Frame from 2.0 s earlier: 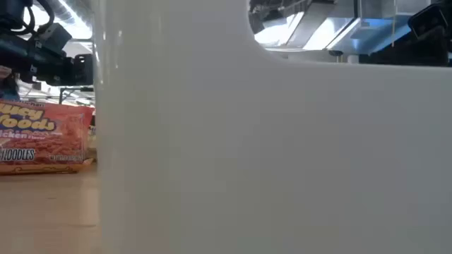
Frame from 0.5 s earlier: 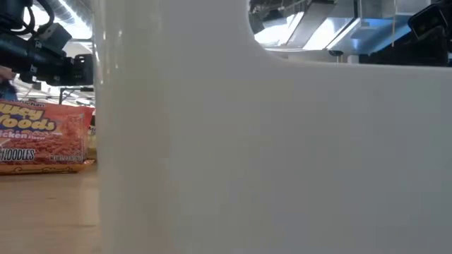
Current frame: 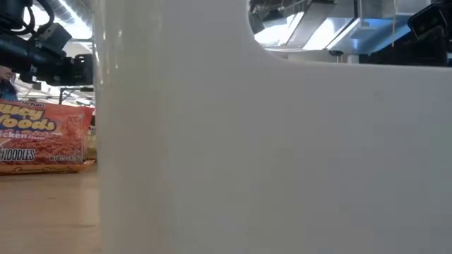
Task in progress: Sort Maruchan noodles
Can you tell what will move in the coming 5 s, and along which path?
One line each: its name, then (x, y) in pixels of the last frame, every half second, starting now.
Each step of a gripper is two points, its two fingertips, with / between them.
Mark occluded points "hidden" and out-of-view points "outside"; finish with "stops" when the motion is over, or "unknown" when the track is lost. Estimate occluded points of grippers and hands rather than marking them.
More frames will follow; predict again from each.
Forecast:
left gripper: (152, 79)/(145, 79) (155, 86)/(147, 86) (159, 92)/(145, 92) (158, 101)/(138, 101) (156, 111)/(131, 111) (154, 120)/(126, 120) (151, 128)/(123, 128) (147, 132)/(121, 132) (145, 134)/(120, 134) (141, 135)/(120, 135) (138, 135)/(120, 135)
right gripper: (343, 71)/(357, 71) (339, 71)/(353, 64) (335, 74)/(351, 64) (330, 89)/(349, 83) (325, 104)/(347, 102) (321, 115)/(346, 115) (321, 121)/(346, 121) (321, 125)/(346, 125) stops

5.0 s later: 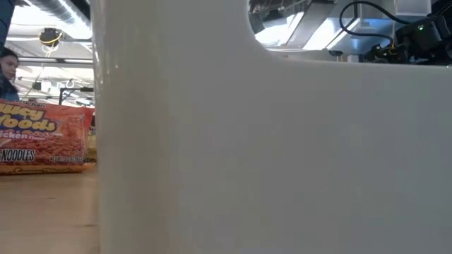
left gripper: (138, 135)/(120, 135) (133, 135)/(122, 135) (131, 132)/(124, 132) (138, 123)/(131, 123) (148, 116)/(141, 116) outside outside outside outside outside outside

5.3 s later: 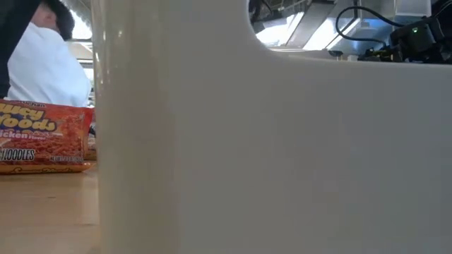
right gripper: (318, 131)/(343, 131) (318, 131)/(343, 131) (318, 131)/(343, 131) (318, 131)/(343, 131) (318, 131)/(343, 131) (318, 131)/(343, 131) (318, 131)/(343, 131) (318, 128)/(343, 128) (312, 123)/(337, 123) (275, 112)/(300, 112) (232, 118)/(255, 118)

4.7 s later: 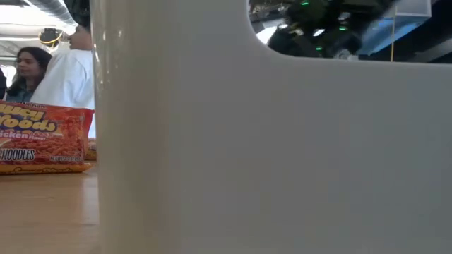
right gripper: (247, 109)/(272, 109) (222, 123)/(244, 123) (222, 127)/(244, 127) (224, 129)/(240, 129) (226, 130)/(237, 130) (226, 131)/(233, 131) (232, 119)/(239, 119) (247, 102)/(254, 102) (262, 96)/(269, 96) stops

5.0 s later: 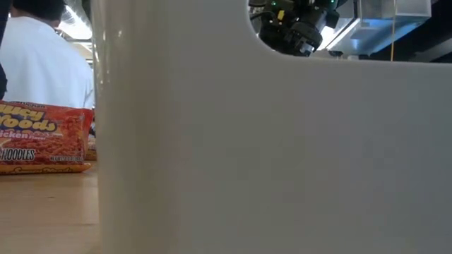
right gripper: (265, 95)/(272, 95) (263, 95)/(271, 95) (260, 93)/(275, 94) (265, 85)/(283, 87) (270, 76)/(290, 79) (278, 66)/(296, 67) (283, 53)/(293, 55) (277, 62)/(291, 64) (262, 80)/(281, 81) (258, 82)/(270, 83) (252, 80)/(259, 81)

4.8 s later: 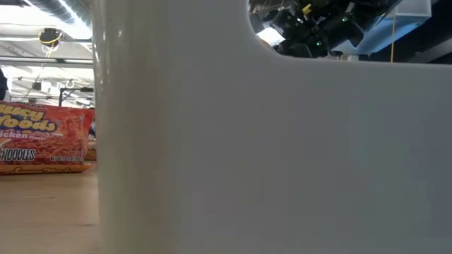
left gripper: outside outside (155, 88)/(138, 92) (155, 88)/(137, 92) (154, 88)/(136, 92) (154, 88)/(136, 92) (154, 88)/(136, 92) (154, 88)/(136, 92) (155, 90)/(137, 93) (162, 102)/(145, 106) outside
right gripper: (260, 79)/(267, 80) (236, 81)/(243, 82) (215, 87)/(222, 89) (208, 102)/(215, 104) (208, 118)/(215, 119) (206, 126)/(218, 127) (204, 121)/(220, 123) (202, 112)/(222, 113) (215, 106)/(237, 107) (251, 120)/(272, 121) (265, 138)/(286, 138)

